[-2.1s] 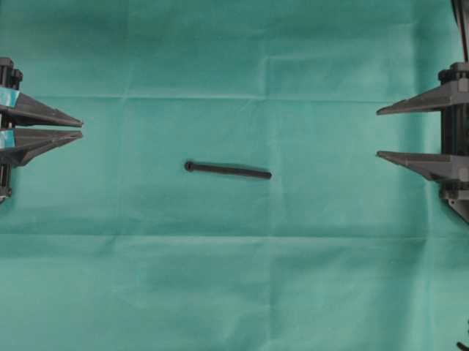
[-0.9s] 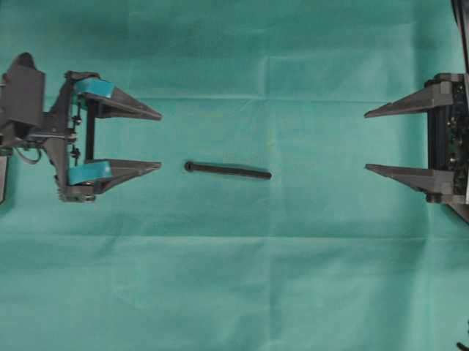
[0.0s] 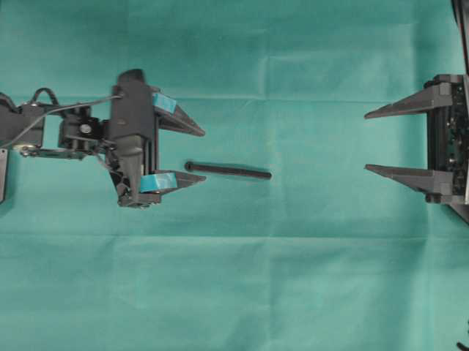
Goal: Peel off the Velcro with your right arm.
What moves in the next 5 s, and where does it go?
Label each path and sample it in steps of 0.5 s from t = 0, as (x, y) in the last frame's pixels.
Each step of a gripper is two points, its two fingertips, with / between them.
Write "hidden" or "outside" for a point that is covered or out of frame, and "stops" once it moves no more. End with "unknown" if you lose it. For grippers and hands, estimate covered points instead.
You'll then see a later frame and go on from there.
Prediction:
black Velcro strip: (228, 170) (228, 170) (228, 170) (228, 170) (228, 171) (229, 171) (237, 164) (245, 154) (246, 154) stops
robot's left gripper: (210, 134)/(210, 190) (211, 147)/(210, 199) (212, 153)/(213, 200) (217, 154)/(219, 199) (217, 162)/(218, 192) (216, 174)/(216, 179) (223, 167)/(223, 172) (223, 159)/(223, 165) (222, 160)/(222, 166) (230, 161)/(231, 166) (224, 166)/(225, 171)
robot's right gripper: (376, 172)/(373, 114) (375, 172)/(373, 114) (374, 173)/(371, 115) (374, 173)/(371, 116) (374, 173)/(371, 116) (374, 174)/(371, 117) (374, 174)/(371, 117) (374, 175)/(371, 118) (374, 178)/(371, 120) (341, 175)/(341, 118) (317, 162)/(319, 107)

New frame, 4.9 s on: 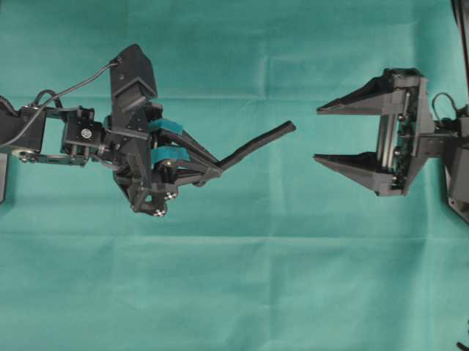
robot's right gripper: (323, 163)/(325, 106) (308, 155)/(310, 114) (304, 144)/(305, 120) (298, 138)/(300, 116) (295, 135)/(296, 121) (295, 132)/(295, 124) (296, 133)/(296, 125) (302, 133)/(302, 124) (300, 133)/(300, 125) (297, 133)/(298, 125) (294, 133)/(295, 125)

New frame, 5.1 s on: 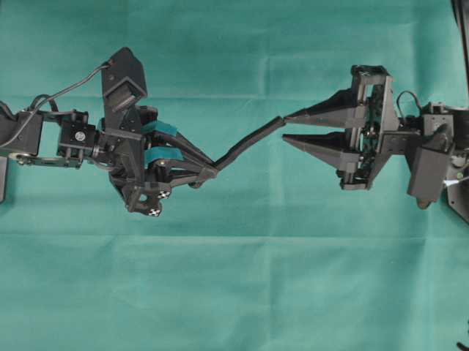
black Velcro strip: (238, 149) (237, 150) (236, 149) (235, 148) (235, 149) (236, 150) (240, 154) (242, 159) (243, 163) (242, 168) (242, 168)
robot's right gripper: (291, 133)/(292, 125) (291, 129)/(291, 128) (290, 128)/(290, 128) (280, 136)/(280, 136) (271, 145)/(271, 144) (260, 158)/(260, 157) (249, 172)/(249, 171) (243, 186)/(243, 186) (233, 195)/(233, 195) (228, 206)/(228, 205) (226, 207)/(226, 207)

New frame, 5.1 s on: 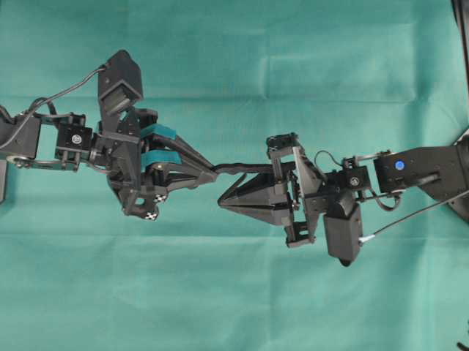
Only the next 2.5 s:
black Velcro strip: (242, 168) (242, 169) (242, 166) (246, 160) (261, 159) (273, 157)
robot's right gripper: (226, 207)/(226, 207) (226, 207)/(226, 207) (226, 208)/(226, 207) (232, 224)/(224, 195) (253, 221)/(246, 192) (270, 219)/(263, 189)

